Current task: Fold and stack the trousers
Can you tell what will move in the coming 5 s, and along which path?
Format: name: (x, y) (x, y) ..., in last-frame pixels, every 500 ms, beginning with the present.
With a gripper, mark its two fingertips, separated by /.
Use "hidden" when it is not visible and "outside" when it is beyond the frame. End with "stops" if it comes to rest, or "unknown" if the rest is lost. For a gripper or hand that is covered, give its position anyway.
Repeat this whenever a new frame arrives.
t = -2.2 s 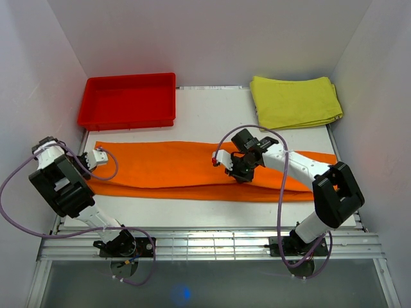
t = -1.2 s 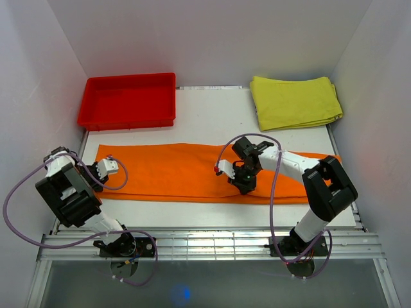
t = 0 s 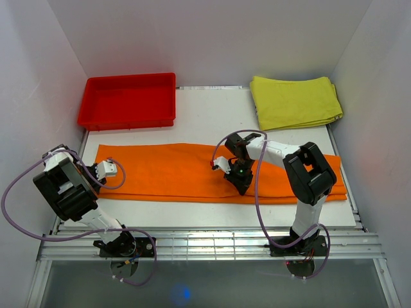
orange trousers: (214, 175) (213, 175) (212, 175) (212, 176) (212, 177) (214, 179) (211, 179) (211, 178) (211, 180) (211, 180) (204, 175)
robot's left gripper: (98, 186)/(99, 194) (97, 188)/(97, 188) (92, 177)/(92, 177) (96, 195)/(96, 195) (96, 195)/(96, 195) (94, 191)/(94, 191) (87, 183)/(87, 183) (91, 197)/(91, 197) (91, 199)/(91, 199) (82, 186)/(91, 192) (82, 156)/(96, 164)
robot's right gripper: (241, 194)/(241, 194) (241, 194)/(241, 194) (239, 195)/(239, 195) (239, 195)/(239, 195) (240, 191)/(240, 191) (239, 205)/(239, 205) (235, 201)/(235, 201) (235, 188)/(235, 188) (238, 208)/(238, 207) (231, 202)/(234, 195) (227, 135)/(229, 131)

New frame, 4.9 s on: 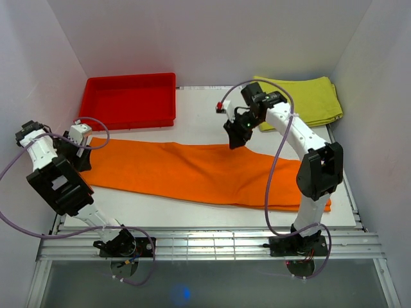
orange trousers: (204, 175) (204, 175) (204, 175) (205, 175) (207, 175) (206, 174) (200, 171) (196, 166) (193, 162) stops
robot's left gripper: (77, 158)/(90, 168) (96, 164)/(110, 168) (96, 166)/(109, 168) (95, 167)/(108, 169) (111, 144)/(125, 153) (191, 159)/(196, 170) (193, 162)/(198, 164) (187, 155)/(195, 160) stops
robot's right gripper: (229, 149)/(232, 144) (228, 149)/(231, 145) (233, 150)/(233, 150) (237, 148)/(238, 148) (257, 151)/(269, 139) (299, 198)/(310, 195) (302, 199)/(311, 197) (312, 164)/(320, 158) (310, 156)/(312, 151) (311, 164)/(311, 159) (311, 168)/(312, 161)

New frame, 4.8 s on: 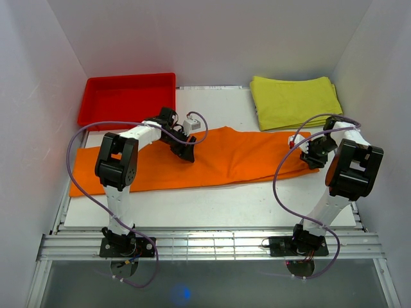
orange trousers: (193, 162) (193, 162) (193, 162) (193, 162) (192, 162) (191, 168) (190, 175) (190, 178) stops
robot's left gripper: (187, 157)/(194, 162) (187, 157)/(194, 162) (187, 157)/(194, 162) (187, 157)/(194, 162) (186, 157)/(193, 164) (192, 151)/(198, 157) (187, 166)/(193, 174) (215, 136)/(224, 141) (221, 152)/(228, 152) (229, 151)/(229, 151) (223, 145)/(224, 145)
robot's right gripper: (311, 169)/(311, 163) (312, 165)/(312, 160) (312, 163)/(312, 163) (316, 162)/(316, 162) (314, 161)/(316, 151) (266, 154)/(268, 150) (272, 181)/(275, 176) (276, 131)/(291, 116) (297, 153)/(308, 144) (297, 161)/(300, 157) (299, 161)/(299, 161)

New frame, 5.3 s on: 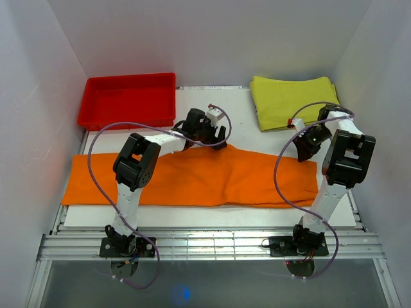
orange trousers: (190, 179) (190, 179) (192, 177) (206, 170) (217, 164) (217, 164) (217, 165) (216, 165) (201, 164) (214, 164) (225, 164)
robot's left gripper: (215, 137)/(226, 145) (184, 123)/(199, 128) (124, 161)/(138, 157) (142, 155)/(153, 152) (98, 151)/(113, 146) (90, 154)/(104, 151) (99, 158)/(105, 157) (99, 159)/(100, 158) (84, 140)/(85, 140) (149, 130)/(150, 130) (198, 136)/(200, 135)
robot's right gripper: (299, 161)/(302, 157) (294, 154)/(305, 147) (285, 181)/(295, 176) (302, 180)/(313, 176) (301, 175)/(315, 169) (299, 168)/(313, 161) (293, 179)/(307, 171) (288, 178)/(300, 169) (287, 169)/(300, 161) (291, 180)/(304, 173) (290, 182)/(302, 176)

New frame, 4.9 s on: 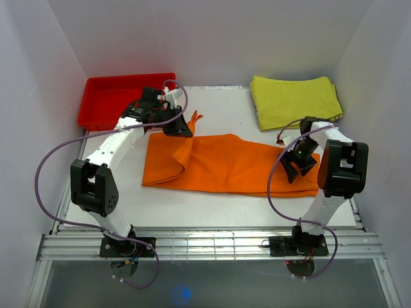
orange trousers: (224, 164) (228, 165) (229, 166) (229, 166) (229, 166) (229, 166) (230, 166) (230, 166) (230, 166) (229, 166) (204, 161)
robot's left gripper: (190, 135)/(191, 135) (208, 145)/(209, 144) (213, 152)/(214, 151) (214, 157)/(216, 156) (217, 161)/(218, 161) (220, 164)/(221, 164) (197, 147)/(211, 144) (136, 155)/(147, 150) (150, 165)/(157, 160) (157, 162)/(157, 162) (127, 150)/(127, 150)
robot's right gripper: (290, 182)/(302, 175) (289, 182)/(301, 176) (288, 182)/(299, 176) (287, 182)/(298, 177) (286, 182)/(298, 177) (285, 182)/(297, 177) (283, 178)/(295, 172) (295, 167)/(310, 163) (310, 167)/(326, 167) (321, 144)/(341, 144) (305, 154)/(318, 156)

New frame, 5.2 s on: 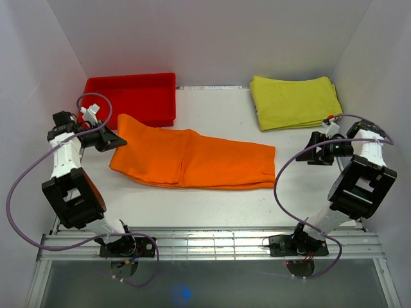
orange trousers: (189, 158) (191, 155) (198, 152) (208, 153) (213, 157) (215, 159) (215, 157) (215, 157) (216, 156) (217, 153) (219, 153)
robot's left gripper: (127, 142)/(127, 142) (134, 129)/(134, 129) (162, 115)/(162, 115) (213, 125)/(213, 125) (230, 156)/(230, 156) (230, 151)/(230, 151) (240, 144)/(240, 144) (245, 153)/(245, 153) (243, 148)/(243, 148) (245, 136)/(245, 136) (251, 138)/(251, 138)
robot's right gripper: (296, 159)/(307, 162) (264, 171)/(264, 171) (251, 172)/(251, 172) (244, 172)/(244, 172) (245, 170)/(245, 170) (255, 168)/(255, 168) (252, 169)/(252, 169) stops

